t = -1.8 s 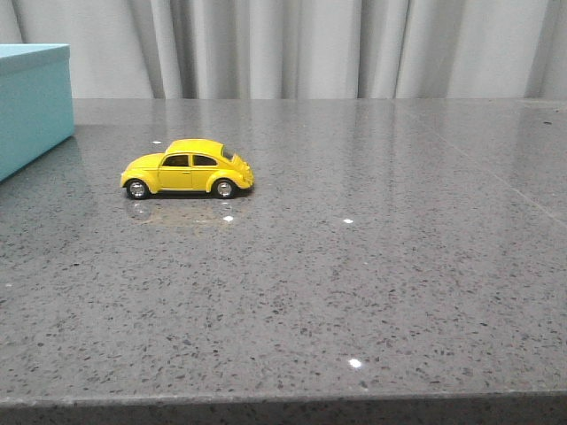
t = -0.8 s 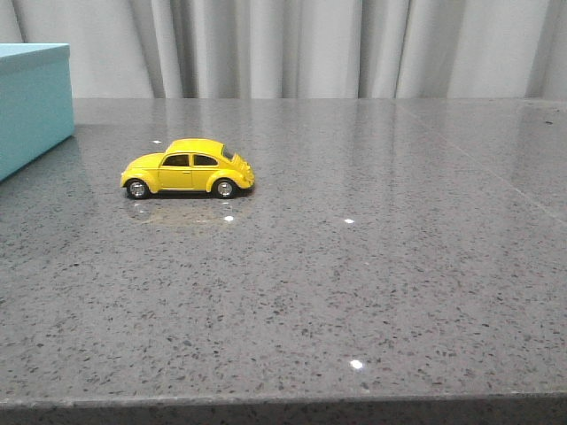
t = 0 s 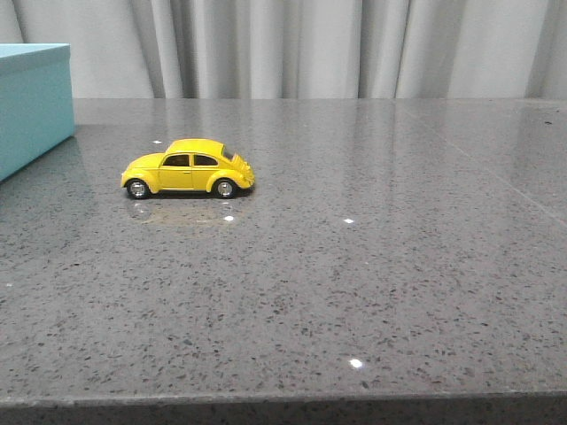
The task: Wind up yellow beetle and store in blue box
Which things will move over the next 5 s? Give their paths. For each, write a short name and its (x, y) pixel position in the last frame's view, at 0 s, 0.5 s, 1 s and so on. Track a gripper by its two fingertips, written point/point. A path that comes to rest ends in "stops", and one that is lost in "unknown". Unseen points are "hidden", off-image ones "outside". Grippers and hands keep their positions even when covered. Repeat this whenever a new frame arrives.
robot's right gripper: outside outside outside outside outside outside outside (96, 67)/(182, 74) (100, 103)/(182, 107) (118, 107)/(195, 112) (118, 103)/(178, 109)

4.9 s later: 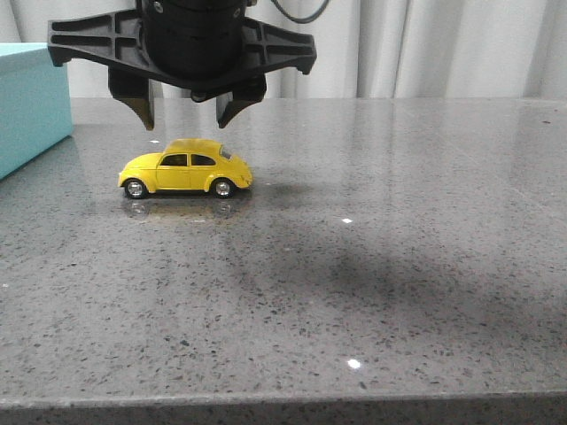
yellow toy beetle car: (185, 169) (175, 169) (179, 169) (184, 169) (178, 169) (167, 169) (156, 169) (61, 170) (43, 170) stops
robot's right gripper: (120, 105)/(181, 110) (118, 124)/(177, 127) (112, 138)/(171, 138) (124, 142)/(181, 138) (167, 142)/(221, 136) (275, 142)/(326, 136) (293, 55)/(347, 56) outside outside stops

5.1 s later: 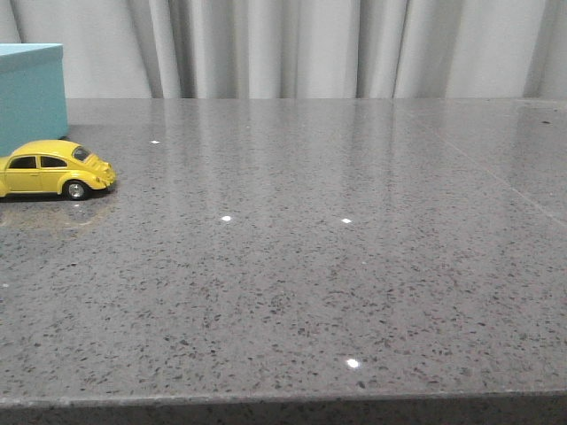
yellow toy beetle car: (43, 170) (43, 170) (43, 170) (43, 170) (43, 170) (43, 170) (43, 170) (48, 169) (119, 69) hidden hidden
robot's left gripper: outside outside outside (102, 58)/(100, 83) (71, 116)/(61, 145) (38, 115)/(31, 143) (52, 148)/(45, 176) (52, 153)/(47, 170) (118, 36)/(123, 47) outside outside

